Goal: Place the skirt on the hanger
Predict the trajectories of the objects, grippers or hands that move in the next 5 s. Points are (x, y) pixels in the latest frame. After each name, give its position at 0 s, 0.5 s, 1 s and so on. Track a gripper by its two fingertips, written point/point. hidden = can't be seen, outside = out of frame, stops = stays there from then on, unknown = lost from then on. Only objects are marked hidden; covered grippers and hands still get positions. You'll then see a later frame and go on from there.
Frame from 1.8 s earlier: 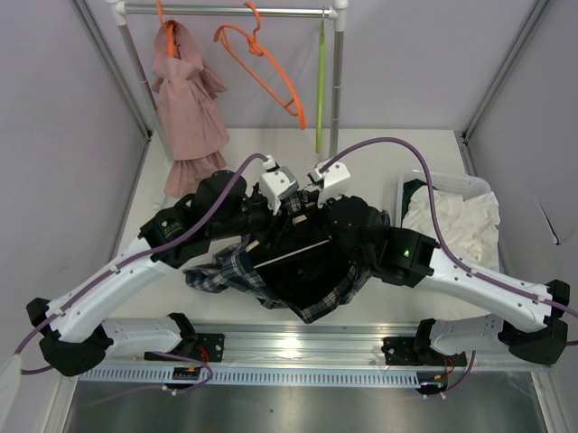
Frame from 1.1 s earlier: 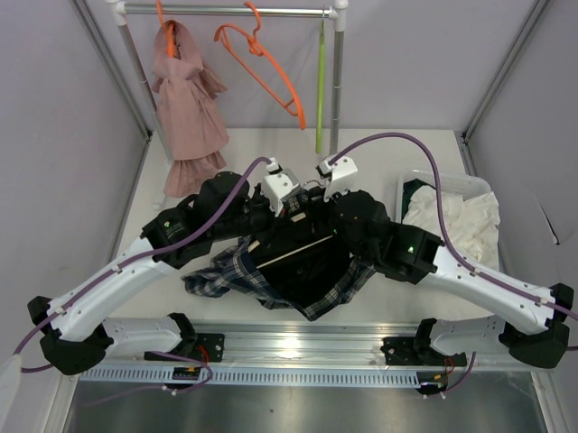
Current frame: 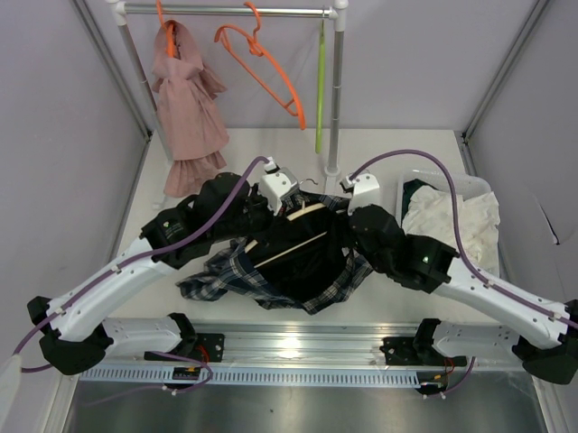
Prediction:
navy plaid skirt: (285, 257) (289, 255) (291, 255) (290, 252) (287, 248) (285, 249) (284, 251) (282, 251) (277, 252) (278, 244) (265, 247)
cream wooden hanger: (290, 230) (288, 227) (286, 226) (282, 223) (281, 219) (279, 219) (280, 225) (279, 224) (273, 218) (275, 213) (267, 209)
robot's left gripper: (289, 220)/(290, 222) (290, 220)/(291, 222) (280, 214)/(282, 216) (277, 215)/(278, 217) (277, 210)/(279, 212) (274, 206)/(276, 208) (277, 214)/(279, 216) (276, 214)/(277, 216) (262, 206)/(263, 208) (274, 207)/(276, 209) (258, 191)/(260, 193)
robot's right gripper: (339, 216)/(343, 215) (359, 164)/(359, 164) (361, 182)/(365, 181) (358, 176)/(358, 176) (355, 165)/(355, 165) (359, 172)/(359, 172) (360, 168)/(360, 168) (356, 164)/(356, 164) (344, 169)/(344, 169) (340, 155)/(340, 155) (330, 171)/(335, 170)

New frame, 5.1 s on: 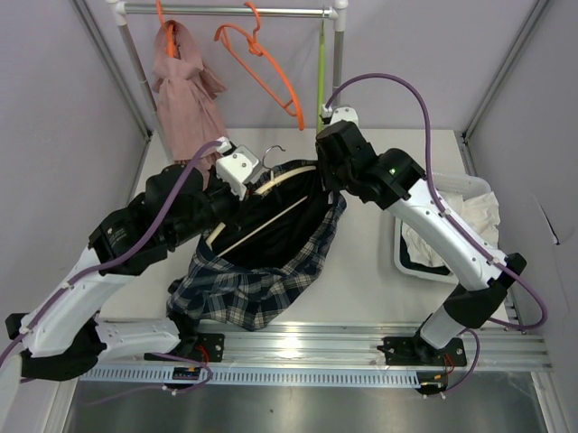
navy plaid skirt: (259, 249) (261, 247) (252, 245) (235, 233) (232, 206) (226, 182) (217, 163) (226, 147) (233, 131) (234, 129) (236, 127)
cream wooden hanger: (263, 207) (256, 206) (235, 205) (221, 183) (218, 151) (212, 124) (205, 107) (213, 89) (221, 73) (220, 68) (225, 67)
pink ruffled garment: (190, 113) (190, 113) (190, 113) (190, 113) (189, 112) (184, 111) (174, 110) (181, 109) stops
robot's left gripper: (257, 192)/(259, 194) (248, 191)/(250, 193) (230, 193)/(233, 194) (212, 167)/(214, 167) (208, 120)/(211, 120) (192, 111)/(195, 110) (190, 93)/(193, 93) (202, 69)/(204, 69) (209, 59)/(212, 59) (207, 54)/(209, 53) (212, 48)/(215, 48)
robot's right gripper: (327, 175)/(340, 172) (330, 154)/(362, 152) (325, 127)/(353, 126) (325, 125)/(348, 125) (334, 109)/(357, 110) (327, 114)/(348, 112) (311, 116)/(332, 111) (314, 115)/(336, 109) (323, 116)/(345, 111) stops

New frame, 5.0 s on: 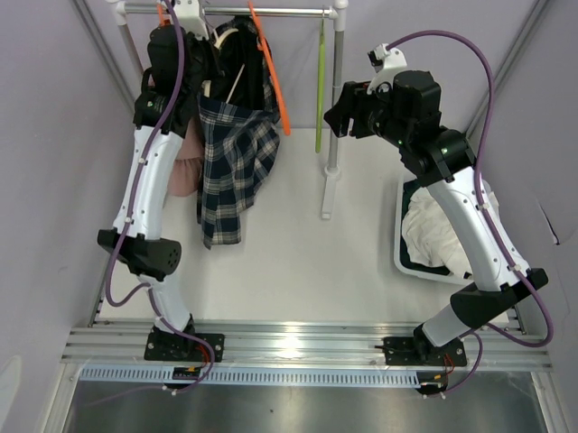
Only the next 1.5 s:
robot's left gripper: (213, 50)/(216, 50) (208, 52)/(221, 52) (191, 38)/(219, 39) (192, 69)/(219, 73)
robot's right gripper: (327, 115)/(348, 110) (328, 118)/(349, 114) (333, 125)/(355, 122) (358, 136)/(383, 135)

